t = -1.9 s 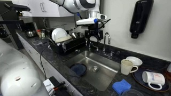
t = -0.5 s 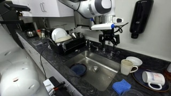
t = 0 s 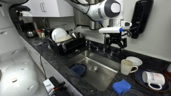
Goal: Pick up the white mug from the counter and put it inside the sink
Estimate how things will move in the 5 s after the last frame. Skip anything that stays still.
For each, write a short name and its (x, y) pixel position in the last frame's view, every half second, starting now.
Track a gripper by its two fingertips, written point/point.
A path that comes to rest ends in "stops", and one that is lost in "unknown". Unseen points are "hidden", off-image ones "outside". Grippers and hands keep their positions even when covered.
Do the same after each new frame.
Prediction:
gripper: (121, 53)/(110, 51) (121, 53)/(110, 50) (125, 51)/(112, 50) (131, 53)/(118, 54) (135, 53)/(123, 55) (135, 53)/(123, 55) (130, 54)/(119, 56) (135, 54)/(126, 58) (140, 58)/(135, 64) (139, 59)/(134, 64) (140, 62)/(135, 68)

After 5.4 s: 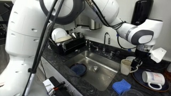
cream white mug: (128, 67) (128, 67) (127, 67) (128, 67) (126, 65) (119, 63) (111, 62) (106, 63) (103, 64) (104, 65) (104, 65)
gripper: (138, 64)/(133, 70) (136, 67)/(132, 71) (135, 69)/(133, 70) (134, 69)/(134, 70) (134, 67)/(133, 68) (126, 64)/(125, 64) (117, 64)/(116, 65) (110, 66)/(109, 66) (107, 65)/(106, 66) stops

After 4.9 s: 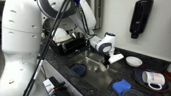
gripper: (108, 67)/(106, 67) (107, 66)/(106, 67) (108, 67)/(107, 68) (111, 65)/(108, 67) (115, 63)/(109, 67) (118, 67)/(112, 69) (121, 65)/(115, 68) (126, 62)/(121, 65) (130, 56)/(126, 61) (125, 53)/(127, 59) (124, 52)/(126, 59)

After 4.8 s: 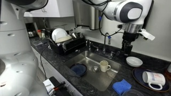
gripper: (123, 51)/(125, 57) (123, 51)/(126, 58) (106, 39)/(109, 44) (103, 36)/(107, 39) (103, 36)/(108, 39) (105, 37)/(109, 40) (107, 37)/(114, 38) (108, 38)/(117, 39) (106, 40)/(117, 42) (104, 42)/(114, 44) (104, 42)/(114, 44)

